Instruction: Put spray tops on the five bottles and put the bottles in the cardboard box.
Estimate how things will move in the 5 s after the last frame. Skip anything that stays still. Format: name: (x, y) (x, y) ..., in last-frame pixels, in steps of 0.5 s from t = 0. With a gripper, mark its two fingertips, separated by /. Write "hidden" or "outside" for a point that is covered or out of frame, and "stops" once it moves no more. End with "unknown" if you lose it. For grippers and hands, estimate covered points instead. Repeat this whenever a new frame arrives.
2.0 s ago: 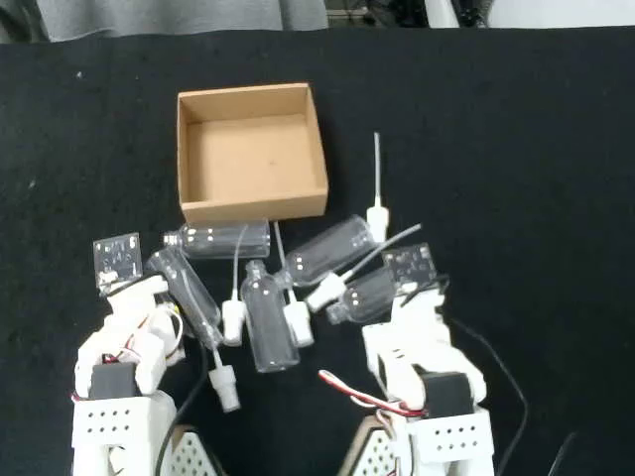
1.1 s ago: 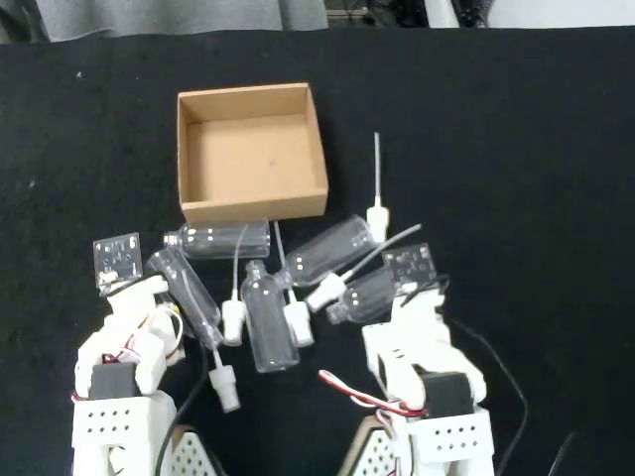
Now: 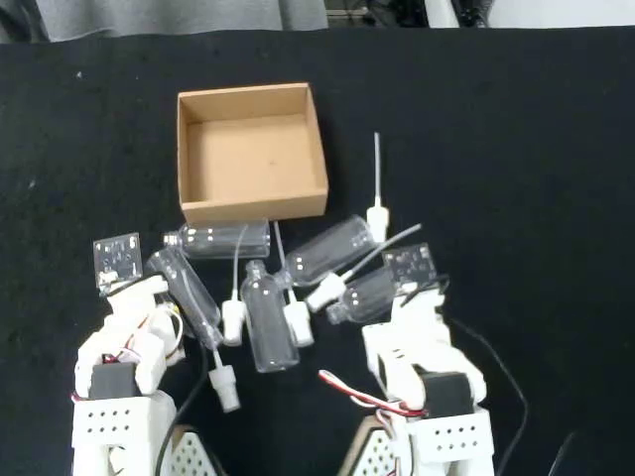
left gripper: (167, 309)/(157, 311) (148, 296)/(138, 298) (149, 287)/(134, 293) (149, 296)/(137, 296) stops
right gripper: (389, 307)/(401, 305) (389, 307)/(401, 305) (408, 306)/(420, 305) (437, 303)/(449, 303) (437, 298)/(450, 296) (438, 294)/(452, 290) (431, 287)/(444, 278) (389, 288)/(401, 272) (368, 297)/(382, 267) (359, 306)/(375, 266) (359, 310)/(373, 268)

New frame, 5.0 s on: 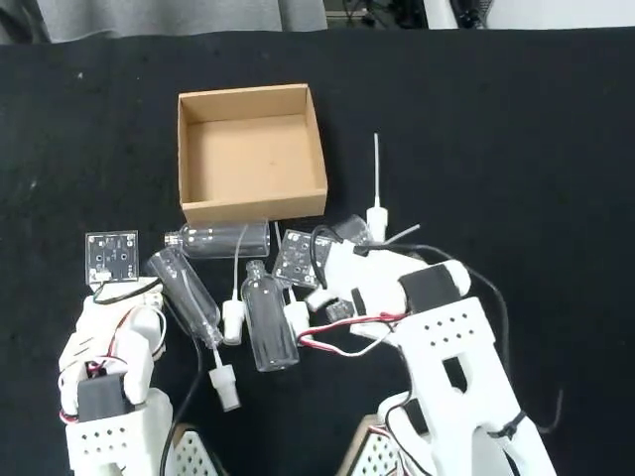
right gripper: (359, 310)/(373, 268) (363, 316)/(373, 273) (363, 315)/(377, 269) (364, 313)/(381, 265) (364, 311)/(385, 262) (367, 312)/(385, 263) (370, 312)/(385, 265) (371, 315)/(386, 267) (371, 317)/(387, 271) (371, 319)/(387, 275) (371, 319)/(396, 281)

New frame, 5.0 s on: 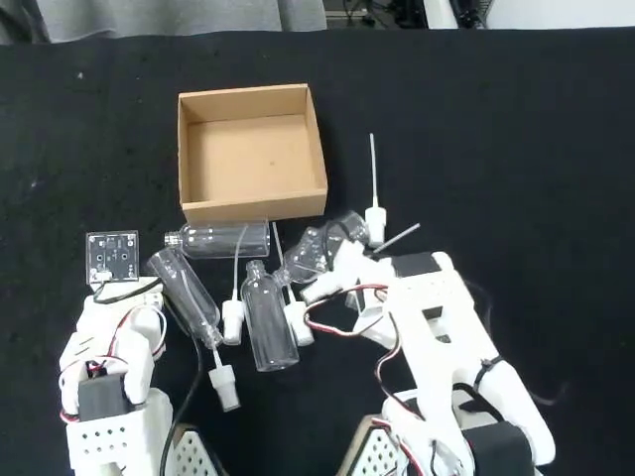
clear plastic bottle: (391, 293) (389, 301) (387, 306) (386, 292) (386, 277) (384, 266) (391, 262) (405, 254) (420, 249) (429, 248) (430, 248)
left gripper: (149, 295)/(137, 295) (149, 295)/(137, 295) (149, 295)/(137, 295) (149, 295)/(137, 295) (149, 295)/(137, 295) (149, 295)/(137, 295) (149, 295)/(137, 295) (154, 282)/(131, 287) (154, 269)/(127, 278) (154, 257)/(125, 268) (168, 257)/(139, 263)
right gripper: (371, 319)/(396, 281) (371, 321)/(405, 290) (369, 319)/(406, 293) (365, 303)/(404, 277) (360, 284)/(401, 257) (355, 265)/(400, 237) (358, 255)/(406, 228) (369, 246)/(423, 225) (389, 234)/(445, 225) (398, 227)/(455, 223) (399, 225)/(456, 222)

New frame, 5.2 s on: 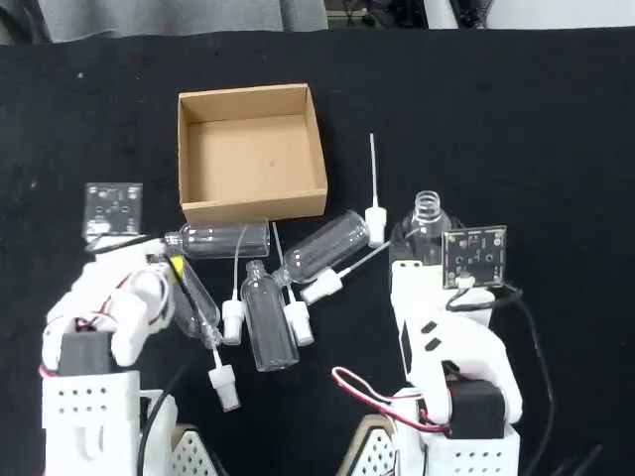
white spray top with tube: (234, 299) (234, 299) (234, 299) hidden hidden hidden hidden hidden (218, 270) (202, 259) (185, 249)
left gripper: (178, 260)/(148, 263) (204, 284)/(177, 282) (231, 308)/(206, 302) (242, 317)/(219, 309) (240, 315)/(221, 308) (236, 314)/(221, 308) (231, 311)/(220, 307) (224, 306)/(213, 301) (216, 298)/(204, 294) (204, 288)/(191, 286) (192, 278)/(178, 278)

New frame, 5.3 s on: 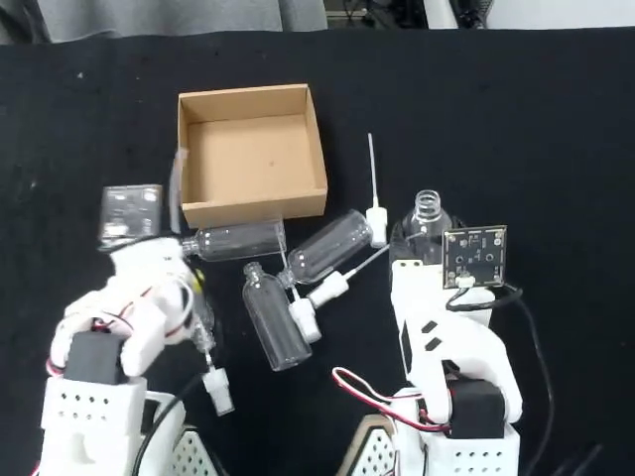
white spray top with tube: (176, 243) (123, 231) (112, 229) (97, 244) hidden hidden (62, 272) (65, 277) (69, 288) stops
left gripper: (186, 272)/(171, 273) (145, 251)/(131, 260) (132, 249)/(119, 259) (115, 250)/(105, 261) (104, 255)/(95, 266) (92, 260)/(86, 272) (80, 266)/(77, 278) (77, 267)/(77, 282) (74, 272)/(77, 293) (65, 269)/(69, 292) (72, 281)/(60, 294)

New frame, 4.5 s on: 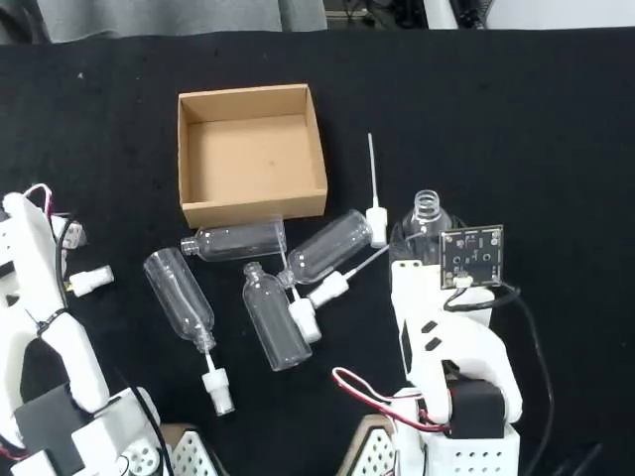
left gripper: (65, 269)/(69, 292) (72, 281)/(60, 294) (75, 273)/(50, 284) (80, 257)/(48, 273) (90, 268)/(57, 282) (91, 273)/(63, 285) (100, 278)/(72, 288) (108, 283)/(79, 291) (114, 288)/(83, 293) (110, 282)/(84, 290) (94, 270)/(72, 279)

